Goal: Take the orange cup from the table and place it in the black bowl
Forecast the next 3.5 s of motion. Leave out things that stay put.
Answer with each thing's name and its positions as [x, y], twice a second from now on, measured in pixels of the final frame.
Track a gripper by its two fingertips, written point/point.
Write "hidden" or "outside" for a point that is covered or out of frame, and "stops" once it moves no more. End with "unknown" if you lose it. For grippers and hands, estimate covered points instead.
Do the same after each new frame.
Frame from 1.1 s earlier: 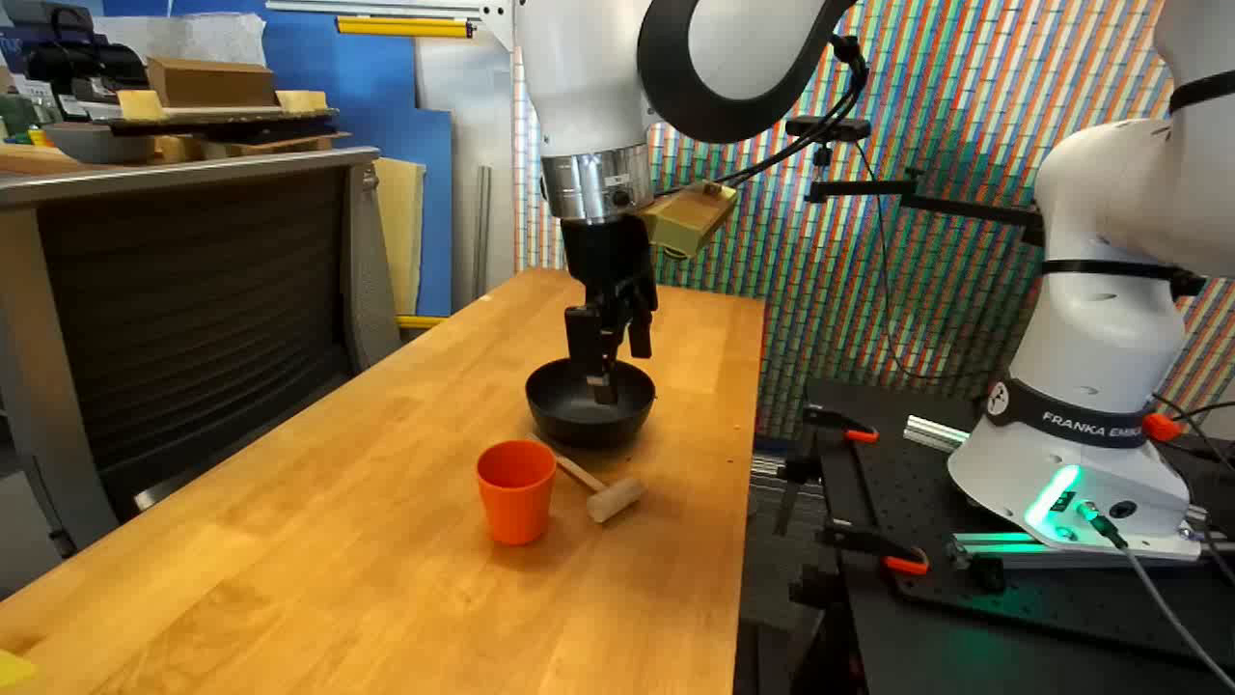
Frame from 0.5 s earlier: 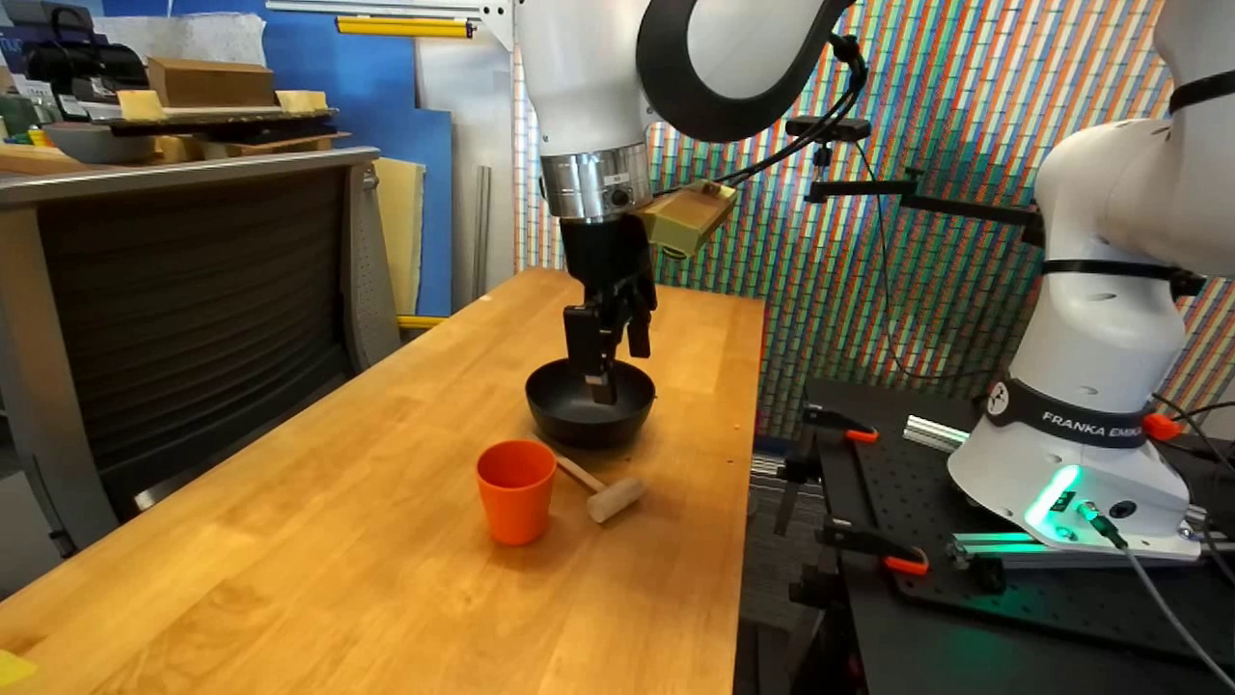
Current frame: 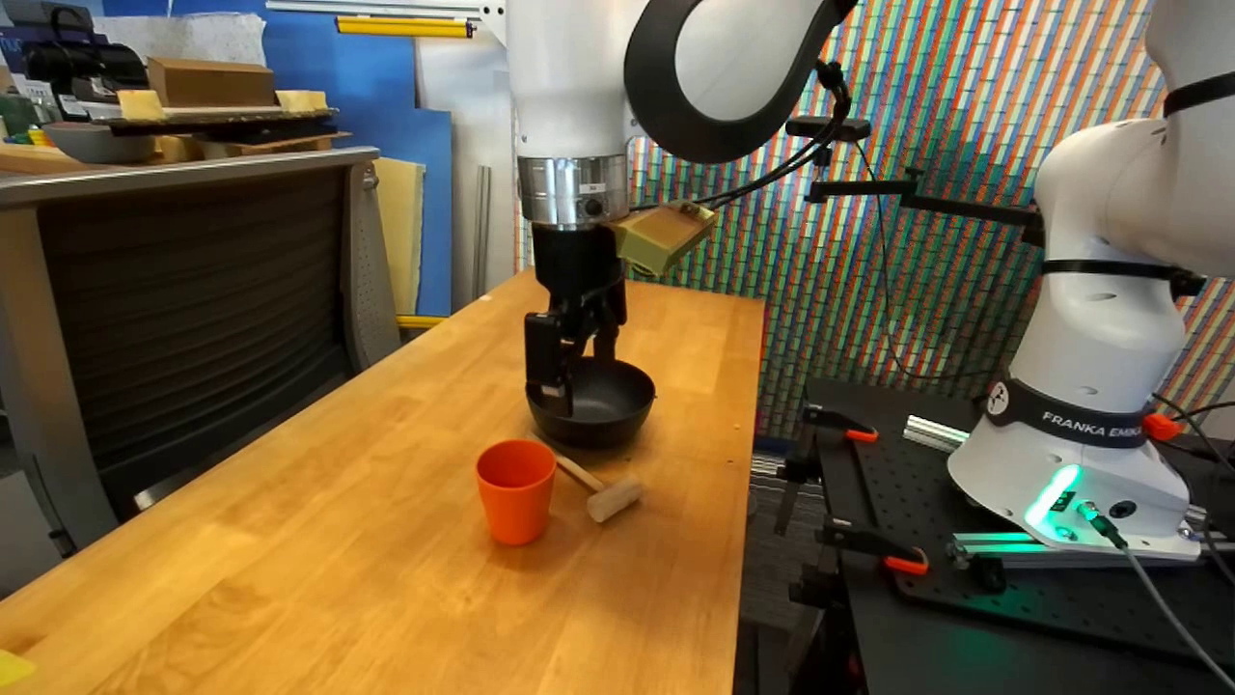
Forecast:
orange cup: [515, 490] [515, 490] [515, 490] [517, 427] [520, 364] [530, 336] [555, 378] [569, 400]
gripper: [603, 371]/[565, 413] [561, 420]/[515, 465] [535, 458]/[517, 476] [530, 476]/[527, 478] [511, 353]/[508, 354] [580, 339]/[577, 340] [608, 392]/[604, 393] [598, 372]/[571, 382]

